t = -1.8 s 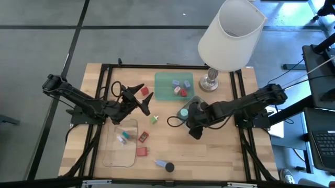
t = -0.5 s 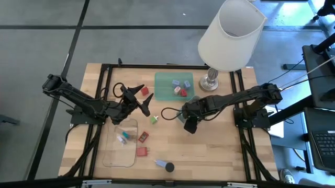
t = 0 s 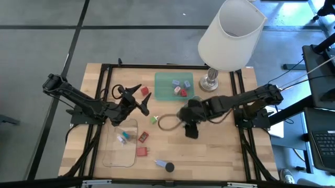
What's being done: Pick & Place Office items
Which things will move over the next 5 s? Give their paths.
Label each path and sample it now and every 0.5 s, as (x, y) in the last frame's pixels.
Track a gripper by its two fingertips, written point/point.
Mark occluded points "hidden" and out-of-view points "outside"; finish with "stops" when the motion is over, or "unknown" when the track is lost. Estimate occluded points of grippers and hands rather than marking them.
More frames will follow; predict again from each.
white bottle with black cap: (170, 167) (170, 167) (170, 167) (170, 167) (170, 167) (170, 167) (170, 167) (170, 168) (171, 167) (172, 164) (172, 161)
robot's left gripper: (142, 85)/(151, 92) (147, 95)/(154, 105) (152, 111)/(155, 122) (160, 132)/(157, 145) (165, 148)/(161, 161) (174, 161)/(168, 173) (174, 161)/(168, 173) (174, 162)/(168, 173) (175, 163)/(169, 174) (175, 163)/(171, 171) (180, 149)/(178, 158)
robot's right gripper: (184, 126)/(185, 117) (184, 153)/(181, 142) (178, 164)/(173, 149) (180, 167)/(174, 152) (187, 168)/(182, 153) (191, 167)/(187, 152) (192, 167)/(187, 152) (192, 167)/(187, 152) (192, 167)/(187, 152) (192, 166)/(187, 151) (188, 160)/(185, 145)

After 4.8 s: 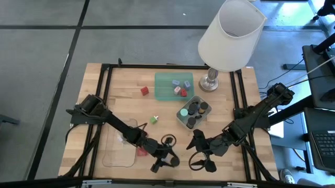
white bottle with black cap: (174, 162) (168, 159) (162, 155) (164, 151) (168, 147) (171, 143) (172, 141) (180, 128) (188, 116) (194, 106) (196, 106)
robot's left gripper: (178, 159)/(174, 167) (173, 144)/(171, 154) (153, 155)/(152, 165) (154, 154)/(155, 162) (160, 147)/(161, 155) (161, 146)/(161, 154) (162, 143)/(162, 155) (160, 111)/(164, 127) (159, 107)/(165, 121) (146, 95)/(156, 104) (146, 98)/(155, 107)
robot's right gripper: (191, 165)/(187, 150) (182, 153)/(181, 138) (178, 156)/(172, 139) (179, 149)/(169, 134) (182, 151)/(171, 135) (179, 148)/(171, 135) (178, 146)/(172, 136) (168, 132)/(166, 123) (168, 113)/(169, 106) (198, 108)/(202, 102) (210, 103)/(215, 97)

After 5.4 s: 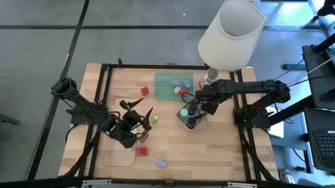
robot's left gripper: (144, 98)/(153, 107) (143, 98)/(153, 107) (144, 99)/(153, 108) (145, 100)/(154, 109) (145, 100)/(154, 110) (145, 101)/(154, 110) (145, 101)/(154, 110) (151, 107)/(157, 118) (157, 112)/(163, 120) (152, 110)/(158, 117) (151, 115)/(157, 122)
robot's right gripper: (214, 102)/(218, 95) (209, 104)/(213, 98) (208, 110)/(211, 103) (209, 107)/(212, 100) (208, 105)/(209, 98) (208, 105)/(207, 98) (206, 104)/(205, 93) (195, 101)/(197, 88) (201, 106)/(206, 93) (201, 110)/(205, 97) (201, 110)/(205, 97)

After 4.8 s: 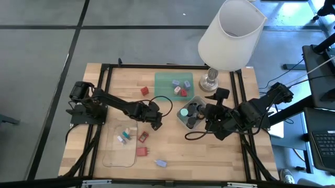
robot's left gripper: (151, 112)/(158, 119) (151, 118)/(156, 124) (164, 104)/(166, 108) (167, 87)/(170, 90) (166, 91)/(169, 94) (164, 87)/(168, 92) (146, 85)/(148, 92) (143, 83)/(147, 91) (143, 84)/(147, 92) (142, 87)/(146, 95) (142, 89)/(144, 92)

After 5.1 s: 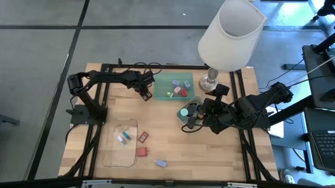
small red charger plug: hidden (157, 85) (163, 91) (163, 94) (162, 95) stops
robot's left gripper: (142, 89)/(145, 92) (155, 81)/(157, 84) (162, 91)/(164, 94) (161, 94)/(163, 97) (160, 94)/(161, 98) (159, 94)/(161, 98) (159, 90)/(160, 95) (157, 115)/(158, 120) (153, 124)/(156, 132) (150, 127)/(153, 135) (143, 129)/(146, 137)

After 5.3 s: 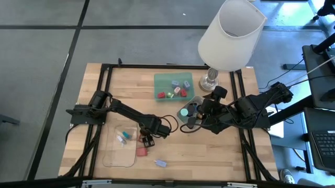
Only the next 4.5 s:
robot's left gripper: (143, 130)/(145, 138) (141, 135)/(140, 143) (142, 134)/(140, 142) (148, 133)/(145, 141) (159, 128)/(158, 136) (158, 131)/(160, 139) (158, 130)/(161, 138) (158, 129)/(161, 137) (158, 130)/(161, 138) (157, 132)/(159, 140)

